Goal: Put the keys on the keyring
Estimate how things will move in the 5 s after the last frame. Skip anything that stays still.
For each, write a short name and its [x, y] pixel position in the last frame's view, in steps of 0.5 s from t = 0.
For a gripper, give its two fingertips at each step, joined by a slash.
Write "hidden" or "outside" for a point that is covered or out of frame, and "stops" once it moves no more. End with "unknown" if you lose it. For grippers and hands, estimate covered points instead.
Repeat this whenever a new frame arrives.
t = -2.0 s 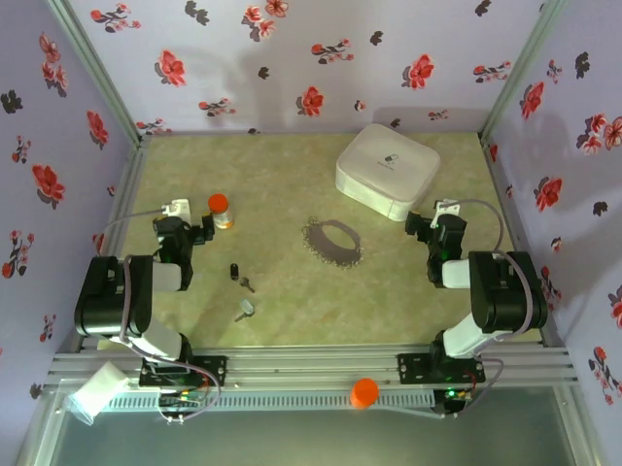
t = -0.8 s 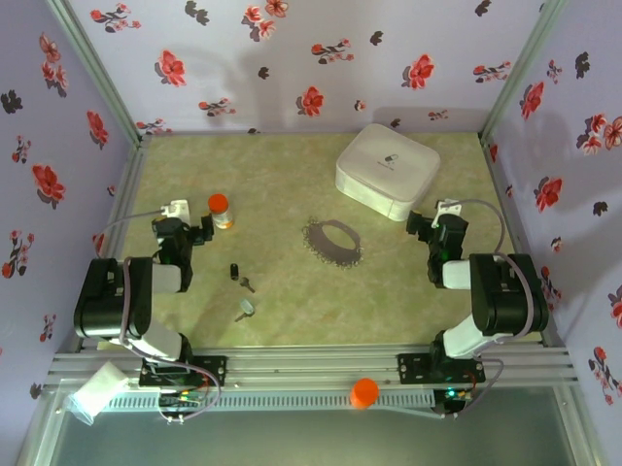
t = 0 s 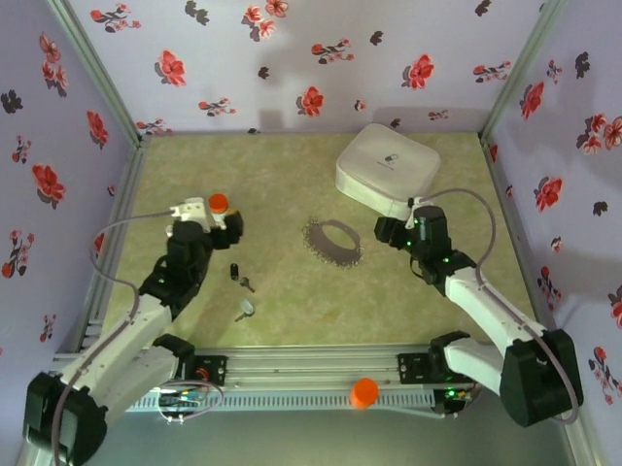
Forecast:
metal keyring plate with small rings: [333, 243] [333, 243] [333, 243] [333, 242] [333, 241] [334, 237] [333, 231] [324, 239] [324, 257] [321, 266] [313, 268]
robot's left gripper: [197, 215]/[232, 210] [273, 242]/[306, 245] [284, 246]/[315, 245] [285, 249]/[315, 246] [285, 248]/[315, 246] [282, 243]/[313, 243] [270, 218]/[299, 233] [287, 216]/[296, 232] [299, 242]/[301, 253] [302, 246]/[302, 255] [308, 256]/[308, 262]
robot's right gripper: [382, 222]/[404, 226] [365, 247]/[380, 251] [359, 238]/[370, 239] [359, 249]/[367, 249] [361, 251]/[364, 251] [361, 247]/[361, 247] [345, 233]/[345, 232] [326, 226]/[326, 226] [315, 241]/[315, 241] [314, 254]/[314, 254] [310, 259]/[310, 258]

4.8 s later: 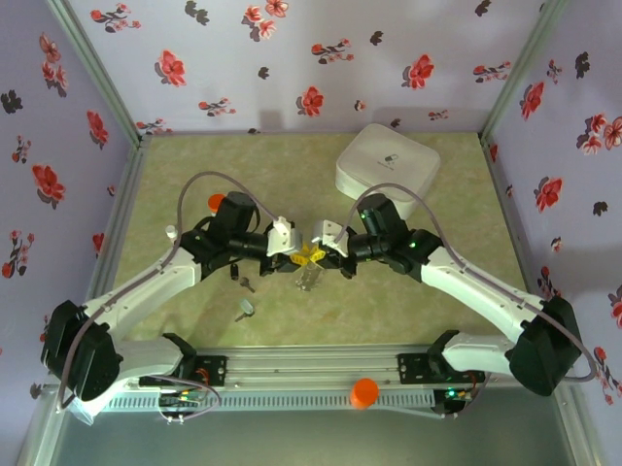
metal keyring plate with small rings: [312, 266] [315, 271] [308, 248] [310, 243] [306, 253] [304, 257] [303, 258] [313, 260] [319, 277] [316, 285] [320, 284]
robot's left gripper: [309, 253]/[309, 261] [308, 260]/[308, 260] [310, 232]/[310, 232] [316, 219]/[316, 219] [306, 228]/[306, 228] [304, 238]/[304, 238] [305, 239]/[305, 239] [283, 222]/[298, 210] [291, 239]/[297, 252] [313, 267]/[313, 276] [318, 262]/[317, 272]
robot's right gripper: [311, 258]/[311, 258] [311, 260]/[311, 260] [326, 256]/[331, 239] [296, 278]/[299, 265] [305, 256]/[311, 247] [306, 247]/[311, 240] [307, 242]/[307, 242] [315, 245]/[315, 245] [326, 260]/[326, 259] [327, 267]/[327, 267] [325, 268]/[325, 267]

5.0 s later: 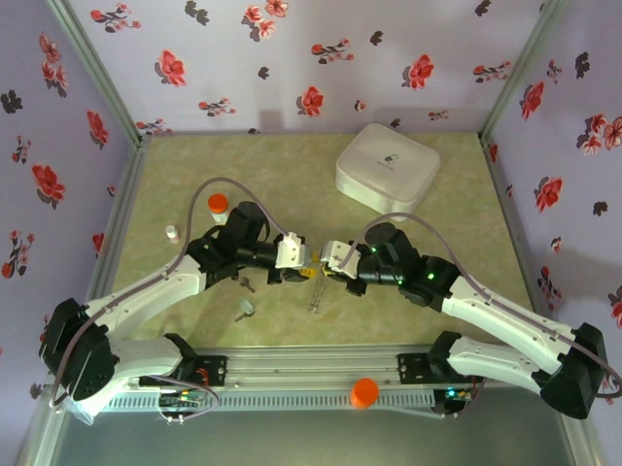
robot's left gripper: [318, 262]/[317, 272] [318, 258]/[317, 268] [318, 268]/[318, 268] [319, 273]/[319, 273] [320, 271]/[320, 271] [320, 273]/[320, 273] [319, 273]/[319, 273] [317, 271]/[317, 274] [317, 271]/[317, 271] [316, 271]/[316, 272] [305, 265]/[305, 277]

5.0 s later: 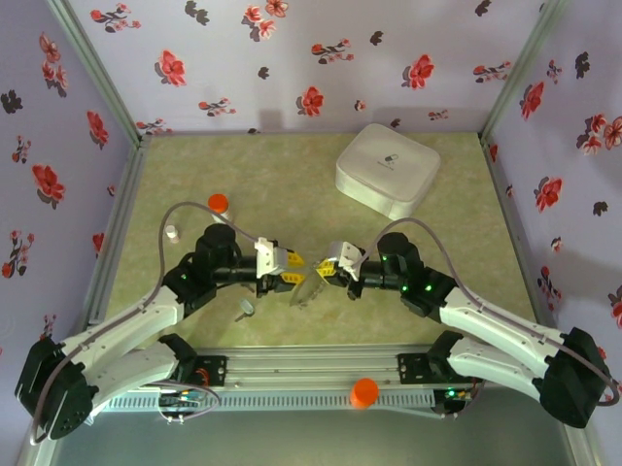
metal keyring plate with small rings: [309, 283] [311, 289] [310, 293] [309, 294] [296, 274] [254, 254] [217, 254] [204, 259] stops
robot's left gripper: [305, 265]/[306, 277] [308, 271]/[308, 278] [309, 274]/[309, 277] [309, 274]/[309, 276] [302, 264]/[302, 264] [252, 228]/[252, 228] [196, 235]/[196, 235] [181, 242]/[181, 242] stops
robot's right gripper: [319, 270]/[319, 269] [317, 274]/[317, 274] [314, 278]/[314, 278] [312, 276]/[312, 276] [318, 273]/[323, 256] [319, 266]/[327, 253] [275, 306]/[279, 289] [266, 315]/[262, 301] [259, 313]/[255, 303] [253, 311]/[250, 303] [252, 311]/[251, 308]

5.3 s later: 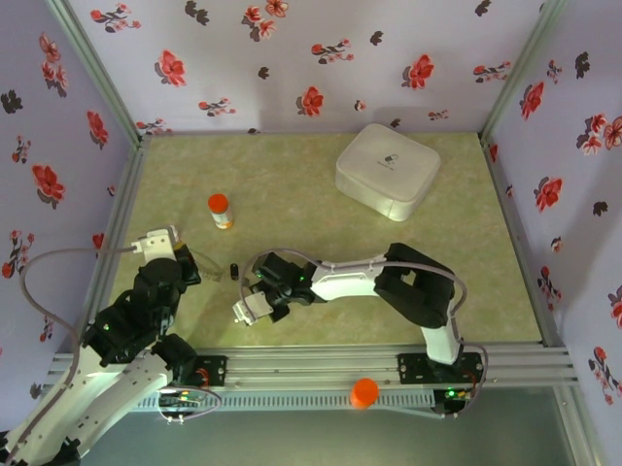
metal keyring plate with small rings: [200, 260] [224, 253] [276, 251] [307, 266] [312, 279] [311, 285] [323, 300] [321, 295] [324, 297] [321, 295] [318, 294]
key with pale tag: [245, 312] [288, 303] [328, 293] [342, 296] [335, 294] [340, 286] [336, 290] [332, 289] [330, 286] stops
robot's left gripper: [180, 244]/[180, 244] [211, 233]/[211, 233] [279, 231]/[279, 231] [304, 248]/[304, 248] [324, 269]/[324, 269] [325, 274]/[325, 274] [324, 280]/[324, 280] stops
robot's right gripper: [253, 311]/[253, 311] [291, 304]/[291, 304] [336, 280]/[336, 280] [344, 287]/[345, 287] [334, 288]/[334, 288] [340, 275]/[341, 275] [334, 285]/[334, 285] [328, 281]/[328, 281] [329, 278]/[329, 278] stops

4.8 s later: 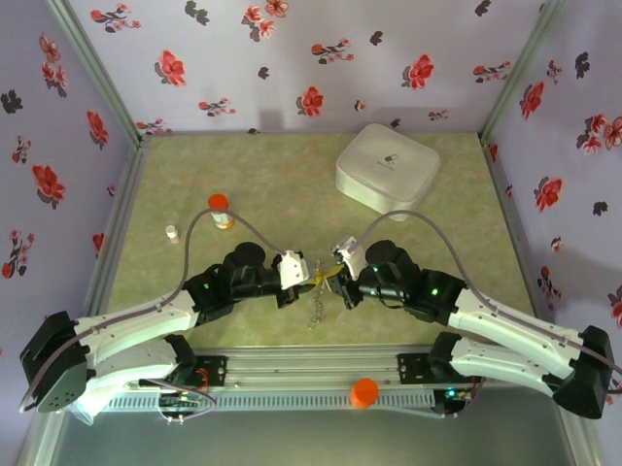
robot's right gripper: [327, 276]/[327, 276] [327, 274]/[327, 274] [327, 272]/[327, 272] [335, 263]/[335, 263] [328, 265]/[328, 264] [327, 267]/[327, 267] [329, 267]/[330, 266] [328, 267]/[328, 267] [327, 269]/[327, 269] stops

